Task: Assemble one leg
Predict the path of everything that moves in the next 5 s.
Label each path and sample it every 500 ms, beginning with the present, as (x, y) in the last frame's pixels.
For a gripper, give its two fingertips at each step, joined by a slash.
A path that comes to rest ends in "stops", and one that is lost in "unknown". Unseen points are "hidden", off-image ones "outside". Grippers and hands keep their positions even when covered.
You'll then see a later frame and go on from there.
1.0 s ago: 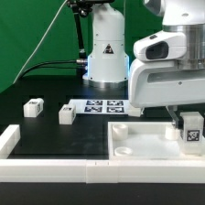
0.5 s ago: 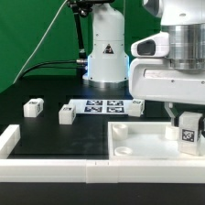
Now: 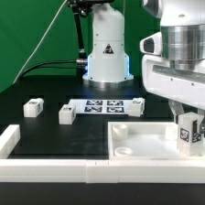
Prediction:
gripper: (185, 125)/(197, 130) (186, 125)/(196, 131) (176, 124)/outside (172, 129)/outside (171, 131)/outside (181, 130)/(198, 129) (181, 129)/(199, 131) (186, 128)/(195, 133) (186, 125)/(199, 136) (178, 126)/outside (174, 130)/outside

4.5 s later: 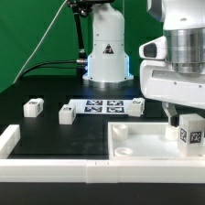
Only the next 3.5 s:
gripper: (178, 126)/outside (174, 130)/outside (180, 131)/(203, 129) (183, 131)/(201, 130) (180, 128)/(196, 132) (184, 127)/(192, 133) (188, 126)/(188, 133) (192, 123)/(191, 137)

